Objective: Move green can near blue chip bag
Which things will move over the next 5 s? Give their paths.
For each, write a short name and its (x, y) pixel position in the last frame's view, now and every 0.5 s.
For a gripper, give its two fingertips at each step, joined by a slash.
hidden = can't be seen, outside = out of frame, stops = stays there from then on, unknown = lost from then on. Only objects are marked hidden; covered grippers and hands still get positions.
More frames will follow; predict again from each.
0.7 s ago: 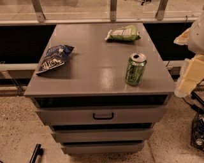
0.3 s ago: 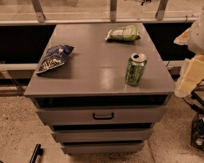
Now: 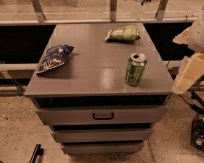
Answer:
green soda can: (136, 69) (136, 69) (135, 69) (135, 69) (135, 68) (133, 67) (131, 67) (127, 62) (116, 54) (102, 48) (91, 49)
robot gripper: (177, 91)/(173, 40) (165, 83)/(164, 40) (153, 78)/(153, 44) (141, 74)/(141, 48) (130, 70)/(130, 53) (128, 69)/(128, 52) (125, 67)/(126, 52) (121, 63)/(122, 48) (110, 53)/(111, 40) (96, 48)/(97, 35) (85, 48)/(86, 35)

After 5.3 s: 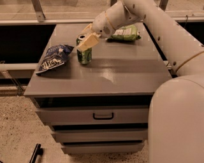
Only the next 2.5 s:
green soda can: (84, 49) (80, 50) (78, 51) stops
robot gripper: (78, 48)/(79, 35) (75, 49)/(75, 36) (72, 51)/(73, 36) (73, 52)/(74, 35) (76, 52)/(78, 31) (80, 52)/(81, 26)

